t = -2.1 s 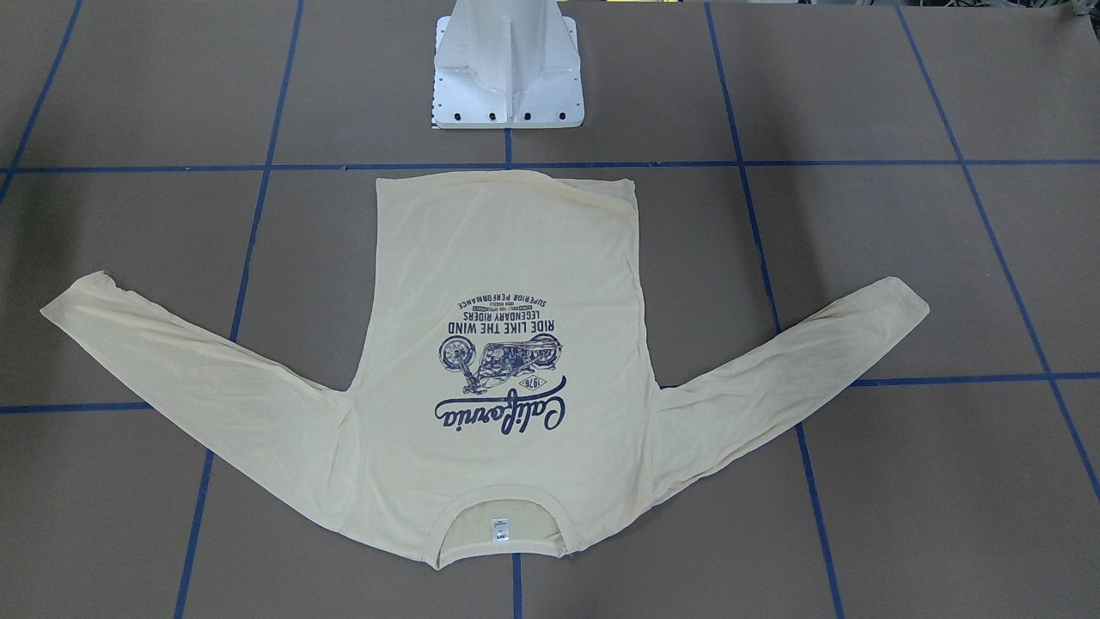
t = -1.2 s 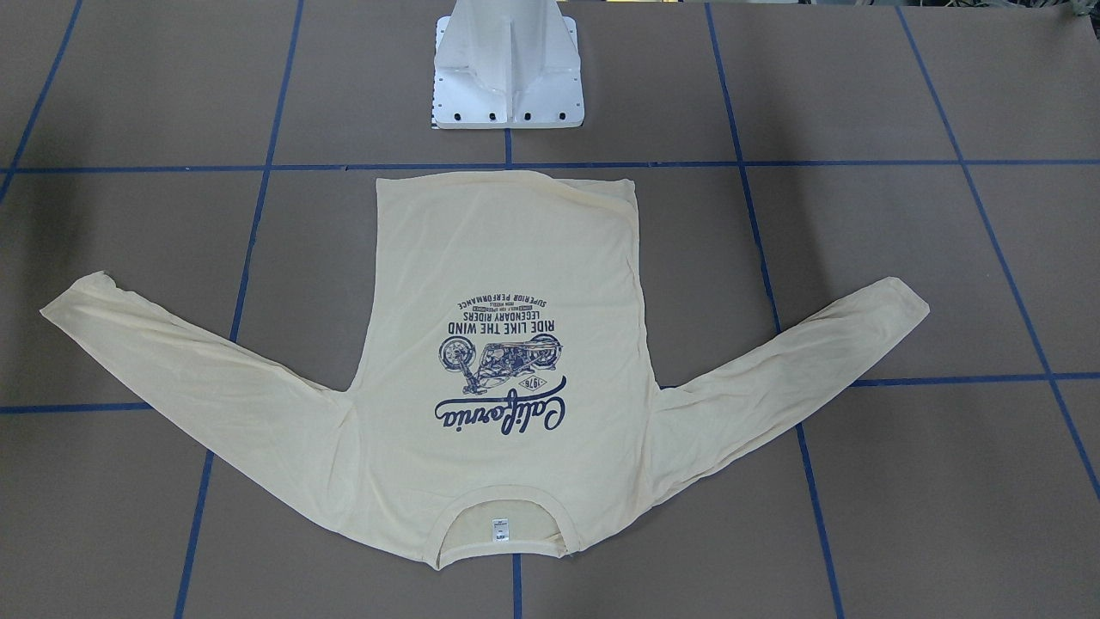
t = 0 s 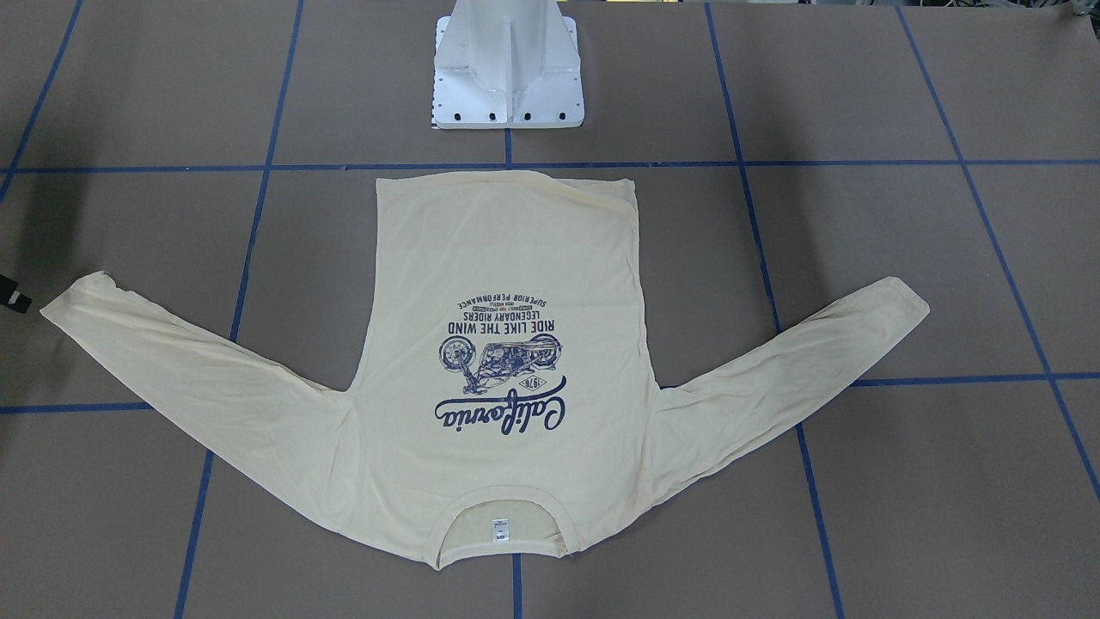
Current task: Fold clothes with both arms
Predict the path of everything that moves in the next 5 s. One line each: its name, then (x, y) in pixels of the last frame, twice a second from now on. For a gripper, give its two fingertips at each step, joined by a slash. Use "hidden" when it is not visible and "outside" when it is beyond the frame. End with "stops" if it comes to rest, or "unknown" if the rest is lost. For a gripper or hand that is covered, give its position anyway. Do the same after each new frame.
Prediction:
cream long-sleeve shirt: (497, 375) (497, 375) (497, 375) (497, 375) (498, 375) (505, 376) (513, 378) (519, 378) (525, 376) stops
robot's right gripper: (27, 307)/outside (57, 308)/(10, 297) (64, 310)/(21, 301) (56, 310)/(40, 307) (58, 305)/(58, 305) (105, 309)/(105, 309) (282, 345)/(282, 345) (457, 359)/(456, 359) (586, 387)/(586, 387) (657, 403)/(657, 402) (682, 400)/(681, 399)

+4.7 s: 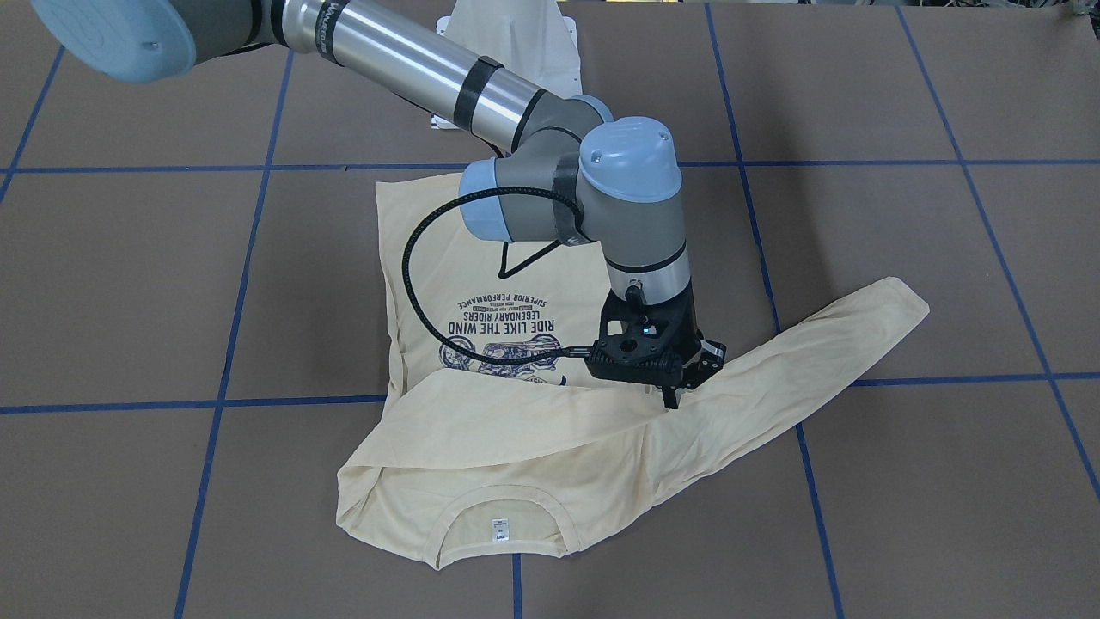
robot's left gripper: outside outside outside (1073, 266)/(1017, 250) (979, 309)/(932, 297) (943, 314)/(912, 306) (933, 313)/(911, 307) (922, 310)/(920, 310) (897, 300)/(896, 300) (770, 311)/(769, 311) (562, 350)/(561, 350)
robot's right gripper: (673, 404)/(672, 404) (693, 397)/(678, 396) (750, 391)/(687, 380) (648, 376)/(582, 357) (510, 365)/(451, 347) (475, 355)/(417, 339) (475, 355)/(417, 340) (475, 354)/(417, 339) (444, 348)/(387, 333) (298, 349)/(243, 334) (176, 348)/(119, 335)

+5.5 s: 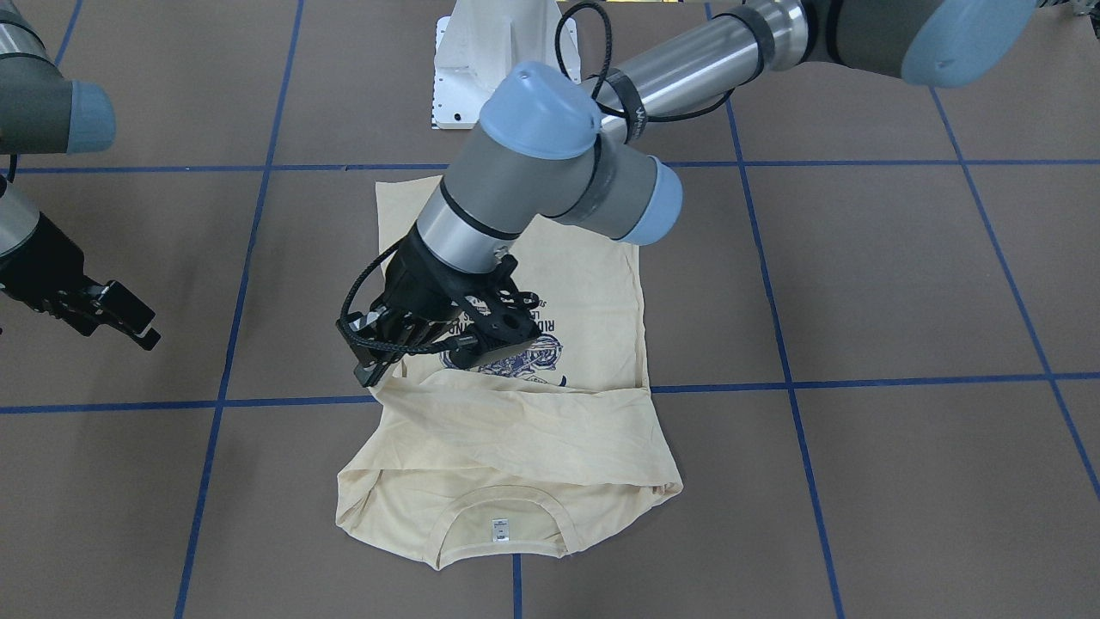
robot's left gripper: (365, 382)/(364, 382) (352, 425)/(349, 426) (367, 396)/(302, 412) (469, 327)/(404, 327) (603, 319)/(543, 311) (632, 325)/(573, 316) (632, 326)/(573, 318) (632, 327)/(574, 318) (643, 330)/(585, 323) (687, 282)/(639, 279) (660, 212)/(619, 217)
robot's right gripper: (153, 344)/(96, 331) (146, 340)/(90, 328) (154, 326)/(101, 314) (296, 285)/(257, 265) (393, 213)/(366, 190) (404, 194)/(380, 172) (390, 197)/(367, 175) (387, 196)/(370, 180) (380, 181)/(380, 181) (366, 166)/(366, 166) (366, 162)/(366, 162)

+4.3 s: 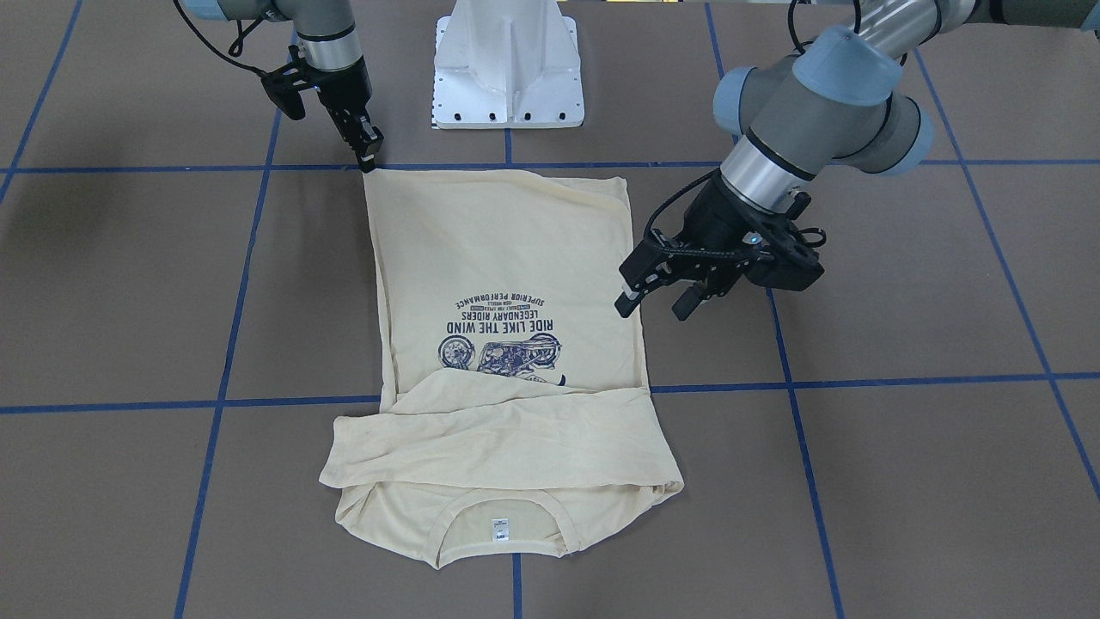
cream long-sleeve shirt: (505, 368) (504, 364) (502, 361) (502, 361) (502, 361) (502, 361) (502, 361) (502, 360) (501, 358) (500, 353) (496, 336)
robot's left gripper: (674, 317)/(621, 313) (676, 234)/(632, 235) (638, 193)/(600, 200) (628, 183)/(595, 191) (623, 186)/(602, 191) (623, 185)/(603, 190) (625, 185)/(604, 190) (622, 182)/(602, 187) (614, 180)/(614, 180) (613, 150)/(613, 151) (608, 126)/(607, 126)
robot's right gripper: (369, 171)/(369, 171) (366, 163)/(366, 163) (367, 162)/(367, 162) (367, 161)/(367, 161) (368, 161)/(368, 161) (369, 161)/(369, 160) (370, 160)/(369, 160) (368, 160)/(368, 160) (369, 160)/(369, 160) (368, 148)/(368, 148) (355, 137)/(355, 137)

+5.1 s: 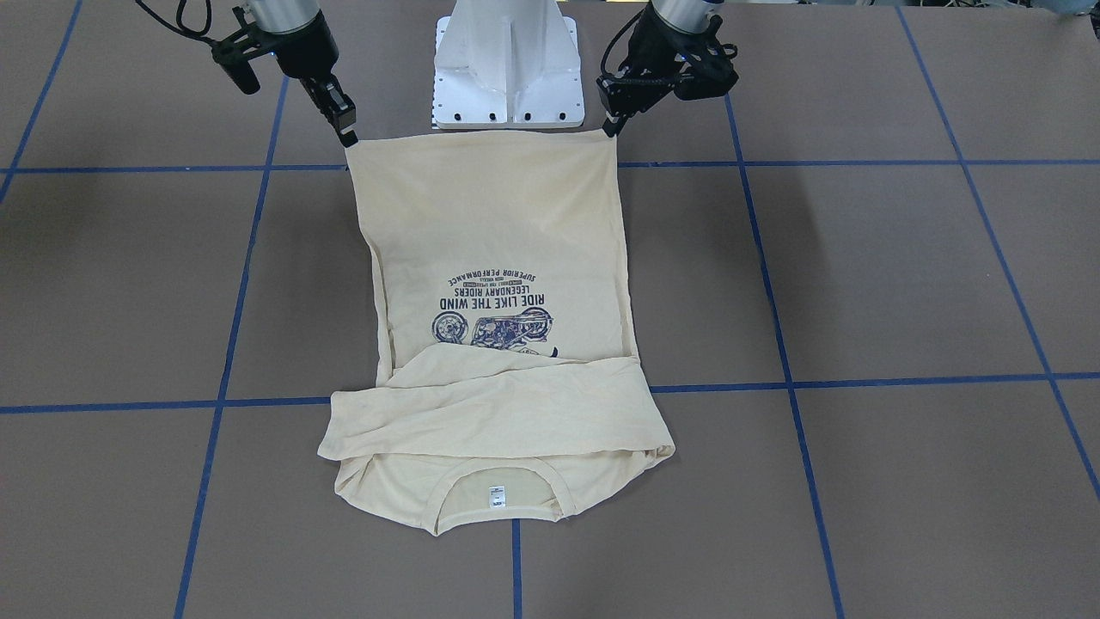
cream long-sleeve shirt: (495, 332) (497, 357) (498, 383) (500, 408) stops
robot's left gripper: (608, 139)/(608, 139) (628, 269)/(628, 269) (659, 364)/(659, 364) (657, 410)/(656, 411) (663, 442)/(663, 442) (668, 448)/(668, 449) (675, 449)/(669, 454) (687, 455)/(673, 465) (700, 451)/(682, 462) (710, 444)/(691, 454) (715, 441)/(696, 452)
robot's right gripper: (351, 146)/(351, 146) (341, 237)/(341, 237) (310, 361)/(310, 361) (318, 451)/(318, 451) (329, 481)/(328, 481) (331, 487)/(331, 487) (340, 492)/(334, 486) (348, 493)/(323, 466) (335, 394)/(314, 365) (356, 339)/(342, 305) (369, 328)/(354, 296)

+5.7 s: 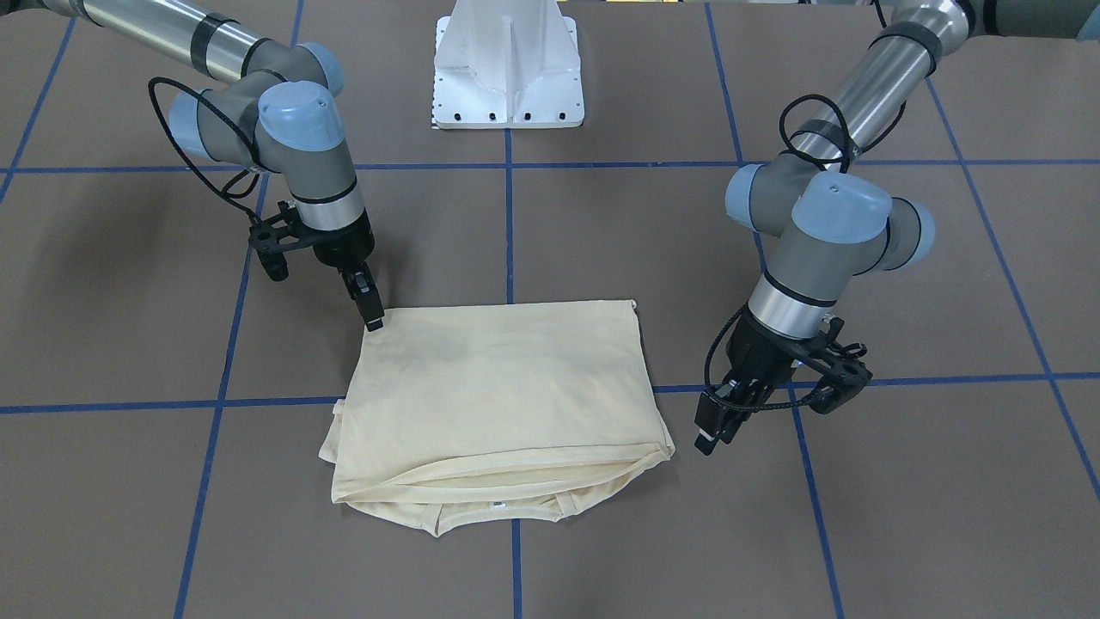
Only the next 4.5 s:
cream long-sleeve shirt: (500, 413) (500, 413) (494, 403) (483, 388) (465, 354) (444, 310) (423, 266) stops
robot's left gripper: (722, 441)/(703, 451) (727, 439)/(708, 450) (730, 436)/(711, 446) (727, 433)/(708, 442) (713, 423)/(693, 431) (696, 407)/(675, 414) (656, 347)/(635, 352) (598, 274)/(577, 281) (587, 250)/(566, 258) (592, 237)/(571, 246)
robot's right gripper: (375, 328)/(360, 298) (377, 329)/(364, 303) (374, 317)/(374, 317) (369, 287)/(369, 287) (369, 200)/(369, 200) (370, 121)/(367, 119) (375, 125)/(353, 102) (349, 208)/(318, 176) (327, 258)/(295, 223) (327, 267)/(294, 231)

